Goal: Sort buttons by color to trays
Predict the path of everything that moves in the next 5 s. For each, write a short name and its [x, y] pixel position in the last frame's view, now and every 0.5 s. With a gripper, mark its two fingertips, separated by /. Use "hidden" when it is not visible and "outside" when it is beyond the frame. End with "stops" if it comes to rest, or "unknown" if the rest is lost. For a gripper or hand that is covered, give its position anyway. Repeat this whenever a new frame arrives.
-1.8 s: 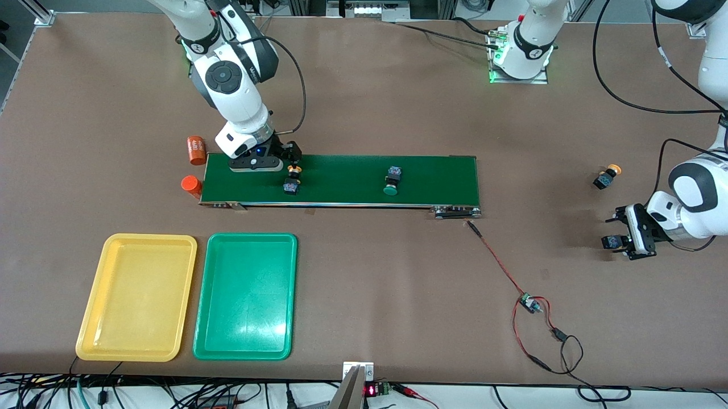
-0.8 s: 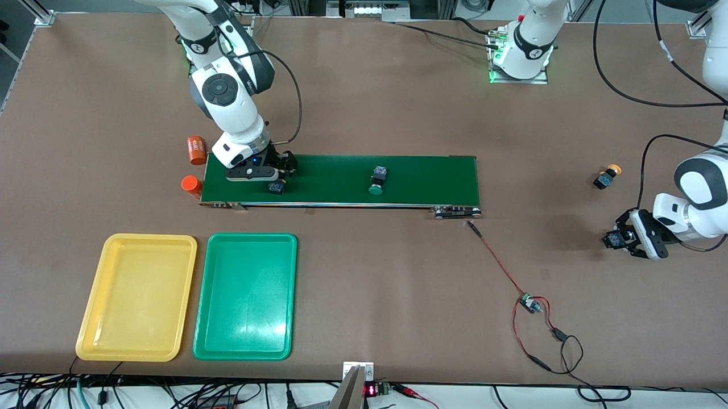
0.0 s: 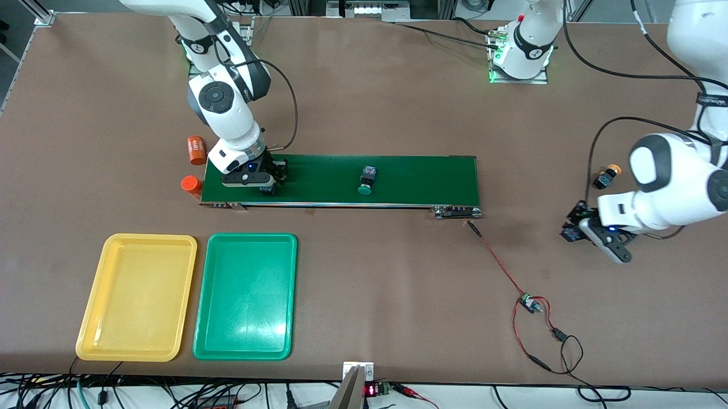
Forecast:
yellow-capped push button: [268, 181] [262, 181] [208, 192] [141, 225] [126, 251] [132, 260] [138, 264] stops
green-capped push button: [367, 181] [361, 181] [354, 181] [347, 181] [341, 181] [334, 180] [327, 180] [320, 180] [312, 180] [305, 180] [299, 180]
green-capped push button: [573, 231] [529, 206] [487, 190] [473, 186] [464, 182] [456, 176] [451, 171] stops
robot's left gripper: [566, 227]/[576, 237] [519, 205]/[533, 211] [477, 193]/[491, 195] [472, 194]/[486, 196] [461, 188]/[474, 191] [456, 185]/[470, 189] [446, 178]/[459, 182] stops
robot's right gripper: [260, 183]/[281, 183] [260, 188]/[273, 188] [210, 199]/[226, 199] [124, 228]/[141, 225] [122, 260]/[137, 257] [122, 267]/[138, 264] [119, 267]/[151, 258] [162, 231]/[194, 229] [206, 202]/[238, 203] [216, 188]/[247, 189] [218, 171]/[248, 175]

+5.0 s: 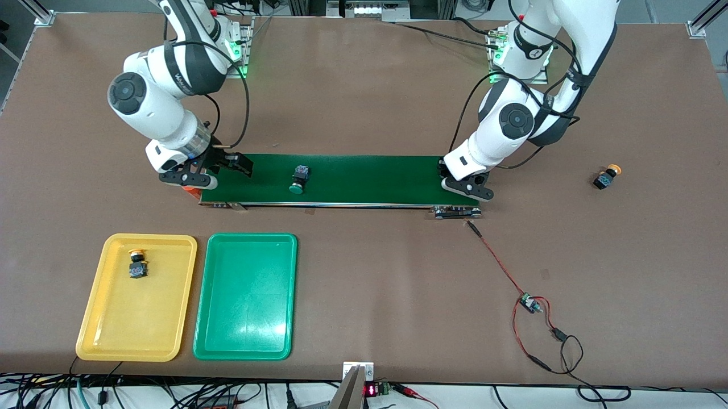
green-capped push button: [299, 180] [292, 180] [285, 180] [278, 180] [274, 180] [265, 185] [253, 193] [216, 225] [229, 253] [235, 260] [239, 263]
green-capped push button: [447, 173] [443, 175] [438, 177] [432, 177] [425, 177] [418, 177] [411, 176] [405, 176] [398, 176] [392, 176] [385, 176]
robot's left gripper: [443, 180]/[455, 184] [451, 187]/[482, 195] [524, 190]/[556, 189] [561, 179]/[590, 177] [576, 166]/[599, 177] [593, 166]/[613, 186] [596, 168]/[617, 188] [595, 167]/[616, 186] [596, 171]/[614, 191] [611, 179]/[620, 189] [596, 182]/[607, 191]
robot's right gripper: [218, 172]/[248, 175] [222, 170]/[254, 176] [244, 177]/[274, 183] [251, 179]/[281, 186] [254, 181]/[282, 187] [262, 185]/[273, 187] [248, 194]/[259, 197] [205, 232]/[217, 232] [226, 264]/[237, 263] [225, 268]/[241, 267] [222, 267]/[251, 265]

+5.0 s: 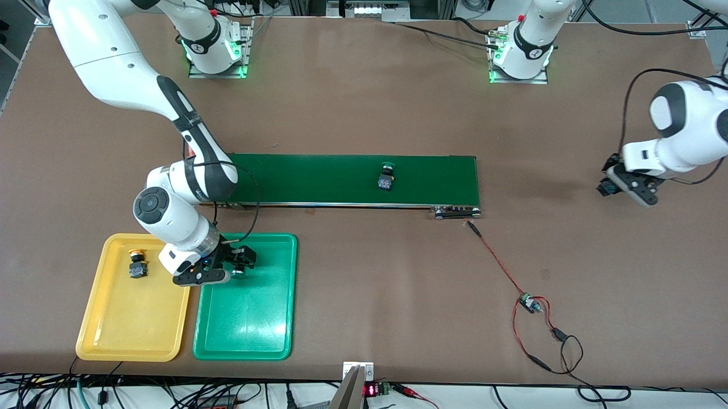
green-capped push button: [386, 176] [379, 176] [373, 176] [367, 176] [359, 176] [354, 176] [346, 176] [339, 176] [331, 176] [324, 175] [317, 175]
yellow-capped push button: [611, 182] [551, 186] [511, 181] [476, 175] [456, 172] [451, 175] [454, 178] [456, 182] [454, 184] [448, 184] [442, 184]
robot's left gripper: [602, 182]/[613, 191] [544, 186]/[557, 193] [508, 187]/[522, 191] [470, 178]/[484, 182] [453, 177]/[466, 180] [448, 181]/[461, 184] [449, 185]/[462, 188] [451, 187]/[464, 189] [450, 191]/[476, 196] [475, 196]/[511, 200] [545, 212]/[586, 208]
robot's right gripper: [222, 269]/[251, 266] [211, 234]/[244, 233] [191, 193]/[227, 193] [197, 174]/[231, 175] [222, 162]/[254, 165] [241, 157]/[273, 158] [246, 158]/[277, 158] [248, 160]/[280, 160] [259, 162]/[290, 163] [265, 164]/[296, 167] [272, 167]/[303, 168]

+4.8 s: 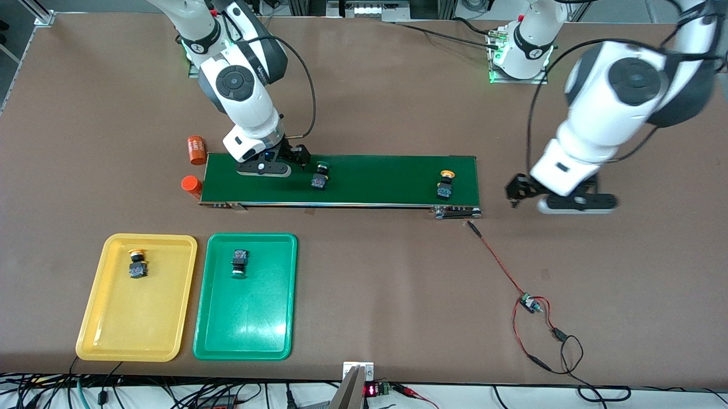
green-capped push button: [320, 175] [313, 175] [304, 175] [298, 175] [292, 174] [284, 177] [236, 190] [183, 215] [143, 244] [143, 253] [214, 251]
yellow-capped push button: [445, 184] [438, 184] [430, 184] [422, 184] [415, 184] [407, 184] [400, 184] [393, 184] [386, 184] [379, 184] [373, 184]
robot's left gripper: [514, 204]/[553, 204] [579, 209]/[621, 201] [609, 202]/[648, 190] [641, 190]/[686, 185] [620, 183]/[665, 181] [634, 182]/[679, 181] [644, 183]/[691, 182] [641, 172]/[688, 172] [643, 167]/[689, 167] stops
robot's right gripper: [270, 166]/[301, 168] [275, 169]/[305, 170] [275, 170]/[306, 172] [273, 174]/[303, 174] [274, 176]/[302, 177] [279, 181]/[292, 182] [236, 196]/[252, 197] [141, 231]/[158, 227] [128, 260]/[144, 255] [136, 266]/[152, 261] [209, 262]/[224, 257]

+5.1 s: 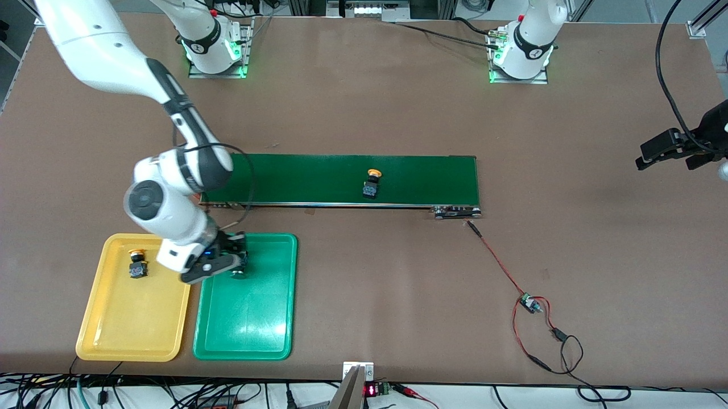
green-capped push button: [232, 250] [224, 262] [223, 270] [221, 279] stops
yellow-capped push button: [372, 184] [364, 184] [357, 184] [351, 184] [344, 184] [338, 183] [331, 183] [325, 183] [318, 183] [311, 183] [304, 183]
robot's right gripper: [227, 262]/[242, 256] [218, 272]/[232, 267] [219, 273]/[235, 267] [205, 276]/[235, 265] [193, 249]/[225, 241] [204, 211]/[238, 213] [235, 190]/[268, 196] [252, 192]/[284, 197] [261, 187]/[293, 192] stops

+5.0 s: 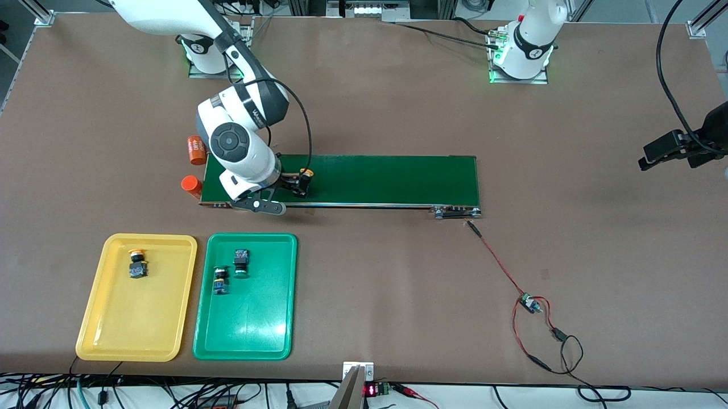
yellow-capped push button: [304, 183] [296, 183] [289, 183] [281, 183] [274, 183] [267, 183] [241, 189] [193, 203] [156, 219] [150, 239] [144, 258]
robot's right gripper: [267, 186]/[298, 191] [252, 188]/[283, 191] [247, 183]/[277, 186] [251, 181]/[280, 185] [250, 182]/[279, 186] [246, 184]/[275, 188] [251, 189]/[264, 191] [199, 202]/[215, 203] [134, 230]/[150, 228] [134, 262]/[150, 258] [139, 268]/[154, 264]

